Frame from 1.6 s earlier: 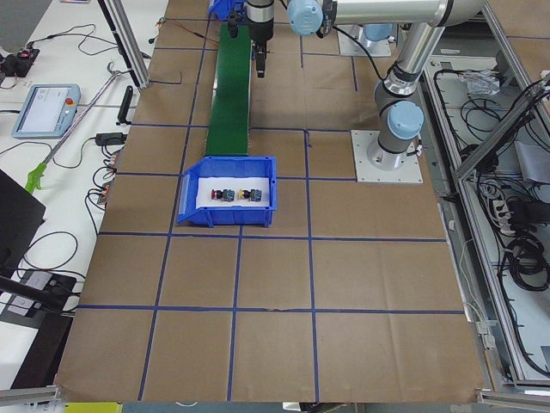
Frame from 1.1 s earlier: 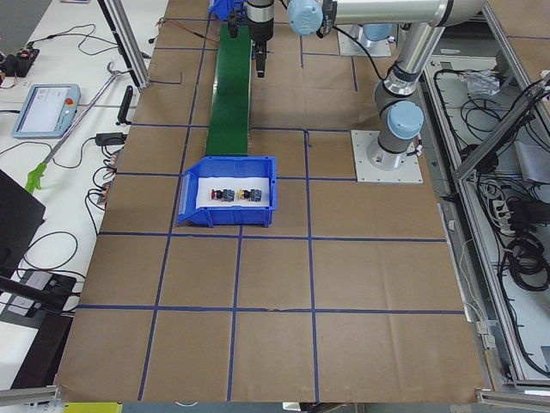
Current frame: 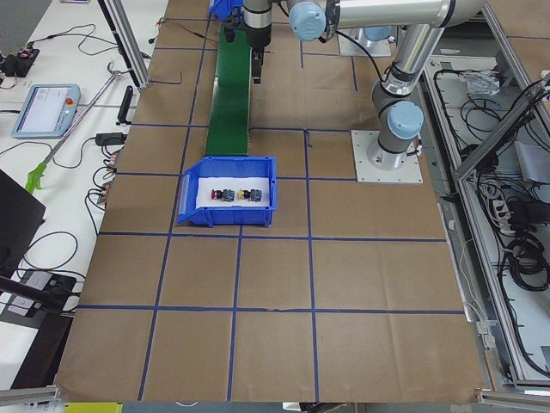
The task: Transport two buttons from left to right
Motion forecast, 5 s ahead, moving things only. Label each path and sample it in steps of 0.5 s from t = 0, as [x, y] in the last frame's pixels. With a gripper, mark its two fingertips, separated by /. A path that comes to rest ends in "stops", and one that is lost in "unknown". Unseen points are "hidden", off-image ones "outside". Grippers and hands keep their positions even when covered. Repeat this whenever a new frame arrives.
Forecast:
yellow push button: [250, 195] [250, 195] [250, 195] [250, 195] [250, 195] [250, 195] [250, 195] [248, 193] [242, 187] [228, 164] [213, 141]
robot's left gripper: [257, 83]/[259, 65] [255, 121]/[257, 100] [259, 161]/[260, 137] [250, 181]/[251, 158] [247, 192]/[249, 170] [250, 201]/[251, 180] [250, 205]/[251, 185] [249, 203]/[250, 190] [242, 194]/[242, 185] [234, 181]/[235, 171] [213, 150]/[215, 141]

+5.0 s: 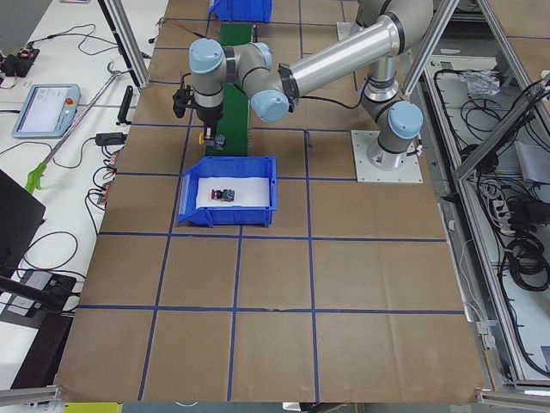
yellow push button: [212, 140] [218, 136] [224, 131] [226, 134] [227, 131] [227, 127] [228, 123] hidden hidden hidden [229, 106]
robot's left gripper: [213, 149]/[214, 140] [215, 129]/[216, 121] [225, 137]/[225, 129] [227, 140]/[227, 132] [222, 138]/[221, 121] [219, 126]/[219, 107] [215, 122]/[217, 103] [216, 160]/[220, 138] [215, 184]/[219, 162] [215, 197]/[219, 176] [219, 204]/[222, 183]

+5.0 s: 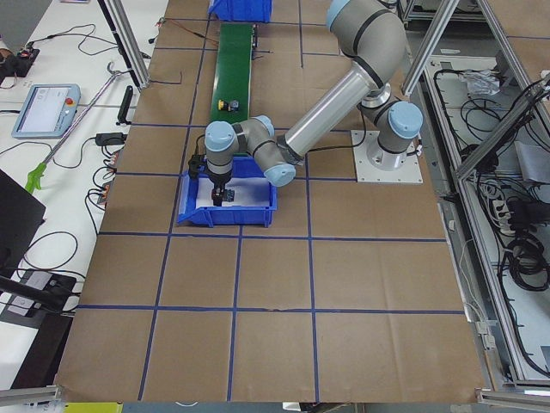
yellow push button: [229, 106] [229, 102] [229, 99] [229, 95] [229, 92] [230, 87] hidden hidden hidden hidden hidden
red push button: [223, 195] [223, 196] [222, 191] [219, 173] [216, 155] [216, 132] [221, 121] [227, 126] [227, 133] stops
robot's left gripper: [219, 204]/[222, 184] [219, 204]/[221, 186] [216, 197]/[217, 190] [216, 183]/[217, 175] [213, 166]/[214, 159] [212, 135]/[212, 128] [217, 122]/[218, 115] [223, 130]/[224, 123] [222, 138]/[223, 132] [221, 141]/[223, 133] [218, 138]/[221, 120]

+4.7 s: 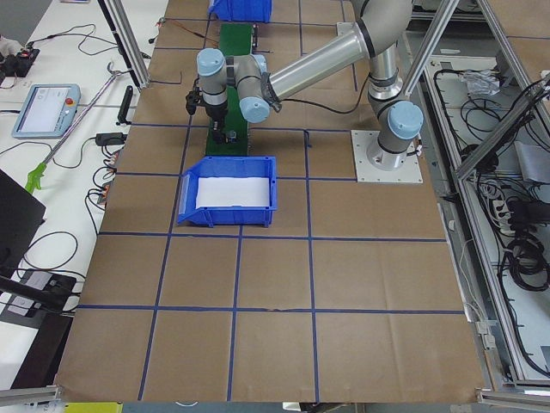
yellow push button: hidden hidden hidden [232, 61] [233, 58] [233, 55] [233, 52] [234, 49] [234, 46] [234, 43] [234, 41]
red push button: [226, 136] [226, 132] [227, 128] [227, 124] [228, 119] [228, 115] [228, 112] [228, 108] [229, 105] [229, 101] [229, 97]
robot's left gripper: [220, 142]/[222, 129] [222, 130]/[225, 112] [242, 108]/[242, 90] [255, 88]/[255, 71] stops
robot's right gripper: outside outside outside outside outside outside outside outside [233, 12]/[234, 1] [233, 29]/[234, 19] [235, 35]/[236, 24]

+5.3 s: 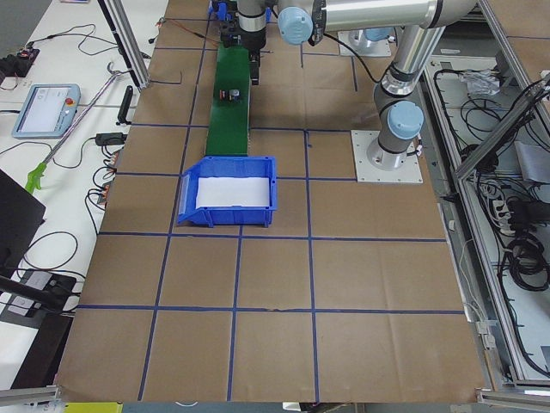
red push button: [229, 95] [230, 92] [230, 89] [230, 86] [231, 83] [231, 80] [232, 77] [232, 74] [232, 71] [232, 68] [232, 65]
robot's right gripper: [236, 40]/[236, 30] [236, 41]/[236, 35] [238, 11]/[239, 7] outside outside outside outside [258, 4]/outside outside outside outside

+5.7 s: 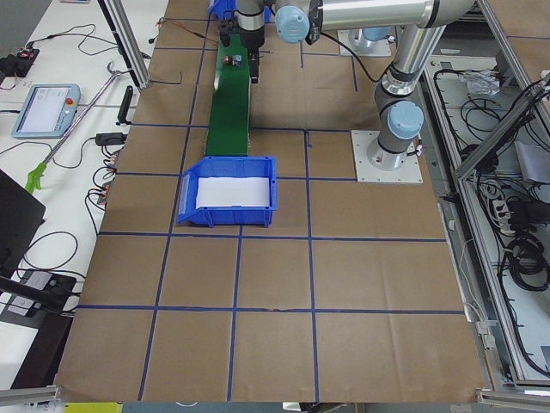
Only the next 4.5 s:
red push button: [233, 60] [233, 57] [233, 54] [233, 51] [234, 48] [234, 45] [234, 42] [234, 40] hidden hidden
robot's right gripper: outside [234, 4]/outside [234, 15]/[238, 4] [234, 19]/[238, 8] [233, 29]/[236, 21] [235, 34]/[239, 26] [236, 39]/[240, 30] [236, 41]/[239, 33] [238, 37]/[239, 32] [237, 11]/[238, 5]

